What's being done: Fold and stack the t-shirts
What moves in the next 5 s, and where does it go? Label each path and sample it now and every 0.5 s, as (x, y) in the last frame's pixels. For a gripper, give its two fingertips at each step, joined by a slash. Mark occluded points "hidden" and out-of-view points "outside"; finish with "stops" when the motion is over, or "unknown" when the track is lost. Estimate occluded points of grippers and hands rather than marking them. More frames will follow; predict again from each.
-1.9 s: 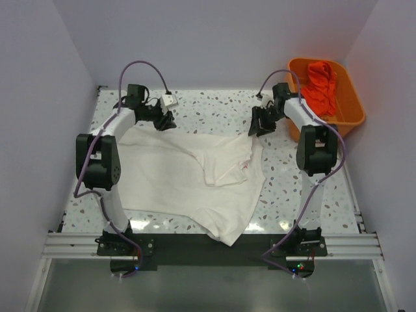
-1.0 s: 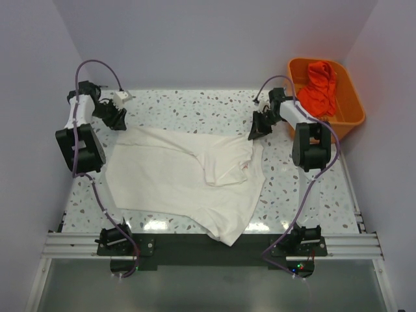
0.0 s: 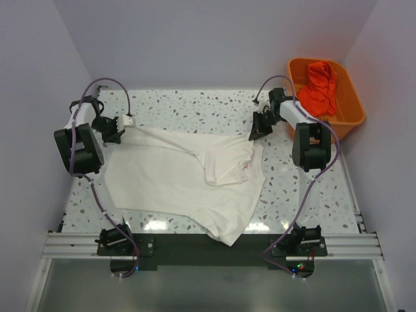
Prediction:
white t-shirt: (190, 177) (190, 177) (190, 177) (192, 172) (195, 166) stops
robot's left gripper: (121, 142)/(121, 142) (116, 138)/(116, 138) (115, 138)/(116, 144) (137, 133)/(138, 137) (139, 123)/(142, 128) (205, 131)/(202, 145) (214, 164)/(207, 175) (219, 161)/(213, 171) (218, 162)/(218, 162) (211, 155)/(211, 155) (211, 160)/(208, 165)
robot's right gripper: (250, 140)/(250, 140) (251, 140)/(251, 140) (252, 142)/(252, 142) (257, 140)/(257, 140) (254, 129)/(257, 129) (252, 140)/(257, 140) (244, 155)/(249, 155) (242, 159)/(247, 159) (243, 160)/(243, 160) (242, 162)/(242, 162) (241, 169)/(242, 169)

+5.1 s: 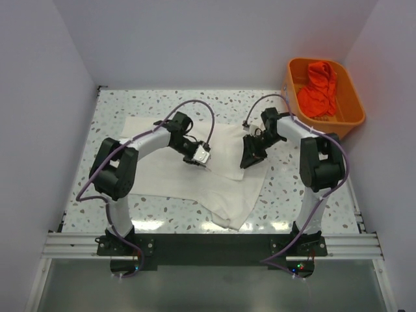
white t-shirt: (195, 166) (196, 161) (198, 156) (199, 150) stops
robot's left gripper: (210, 158)/(206, 166) (159, 112)/(164, 118) (135, 126)/(140, 128) (134, 121)/(140, 121) (166, 107)/(172, 119) (238, 184)/(229, 198) (244, 190)/(238, 199) (235, 178)/(235, 178) (222, 194)/(217, 199) (244, 188)/(239, 197) (253, 199)/(250, 206)
robot's right gripper: (241, 166)/(243, 167) (247, 127)/(252, 126) (254, 135)/(257, 134) (252, 117)/(259, 113) (249, 120)/(259, 114) (254, 168)/(259, 166) (254, 166)/(259, 165) (255, 163)/(260, 162) (256, 161)/(262, 159) (257, 158)/(263, 155) (263, 159)/(269, 157)

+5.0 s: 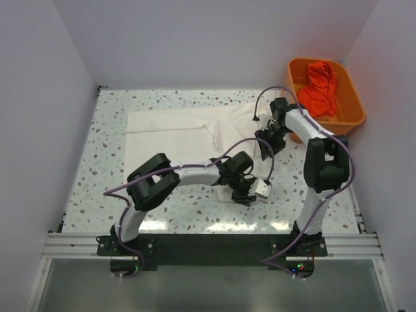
robot's left gripper: (253, 199)/(250, 206) (255, 219)/(253, 223) (227, 152)/(224, 176) (134, 131)/(151, 145) (119, 157)/(133, 166) (124, 180)/(126, 188) (125, 179)/(125, 189) (129, 183)/(129, 186) (127, 187)/(127, 187) (122, 167)/(122, 167) (125, 154)/(125, 154)
robot's right gripper: (263, 159)/(269, 157) (276, 158)/(283, 156) (278, 170)/(282, 164) (261, 209)/(261, 200) (259, 209)/(259, 200) (258, 203)/(258, 203) (258, 185)/(258, 185) (259, 183)/(259, 183) (261, 189)/(261, 189) (262, 165)/(262, 165) (258, 136)/(258, 136)

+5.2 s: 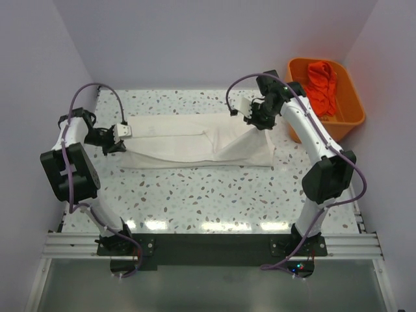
robot's left gripper: (126, 150)/(126, 150) (126, 140)/(126, 140) (128, 138)/(128, 138) (129, 134)/(129, 134) (132, 133)/(132, 133) (134, 131)/(134, 131) (133, 132)/(133, 132) (130, 136)/(130, 136) (126, 134)/(129, 140) (121, 141)/(128, 145) (119, 148)/(126, 149)
robot's right gripper: (259, 129)/(259, 129) (261, 120)/(261, 120) (262, 119)/(262, 119) (261, 113)/(261, 113) (258, 113)/(258, 113) (258, 113)/(258, 113) (257, 113)/(257, 113) (254, 109)/(254, 109) (254, 118)/(257, 107) (269, 129)/(276, 124) (264, 143)/(271, 142)

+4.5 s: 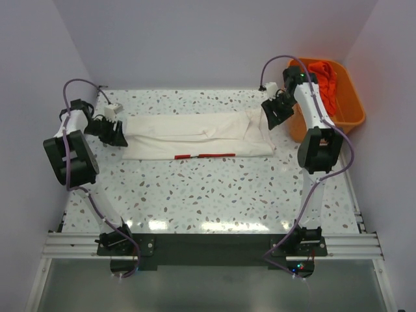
white t-shirt: (198, 136) (198, 136) (198, 136) (198, 136) (198, 136) (198, 137) (198, 139) (199, 146) stops
robot's left gripper: (121, 142)/(128, 145) (119, 148)/(126, 149) (123, 152)/(128, 152) (127, 151)/(128, 151) (127, 152)/(127, 152) (126, 151)/(126, 151) (123, 157)/(123, 157) (125, 167)/(125, 167) (120, 142)/(126, 146) (231, 132)/(230, 141) (246, 148)/(245, 155)
robot's right gripper: (269, 129)/(276, 124) (263, 143)/(271, 142) (263, 147)/(271, 145) (262, 148)/(269, 147) (263, 148)/(269, 147) (266, 147)/(266, 147) (269, 159)/(269, 159) (273, 166)/(273, 166) (270, 152)/(275, 150) (265, 151)/(267, 151) (264, 155)/(266, 155)

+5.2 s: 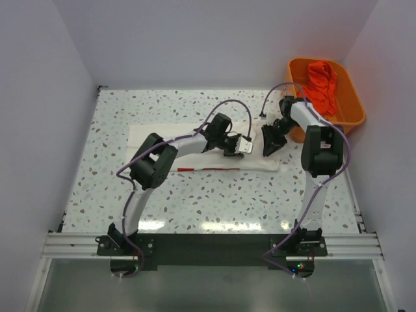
robot's left gripper: (246, 150)/(245, 156) (247, 151)/(246, 151) (243, 150)/(242, 150) (233, 145)/(233, 145) (229, 131)/(229, 131) (229, 131)/(229, 131) (227, 130)/(227, 130) (227, 129)/(227, 129) (225, 128)/(226, 128) (223, 132)/(223, 132) (221, 135)/(221, 136)
robot's right gripper: (264, 155)/(266, 155) (264, 157)/(266, 157) (266, 159)/(268, 159) (262, 157)/(266, 157) (258, 135)/(263, 135) (254, 133)/(258, 133) (253, 132)/(257, 132) (253, 131)/(255, 131) (254, 131)/(254, 131) (257, 132)/(257, 132) (259, 147)/(260, 147)

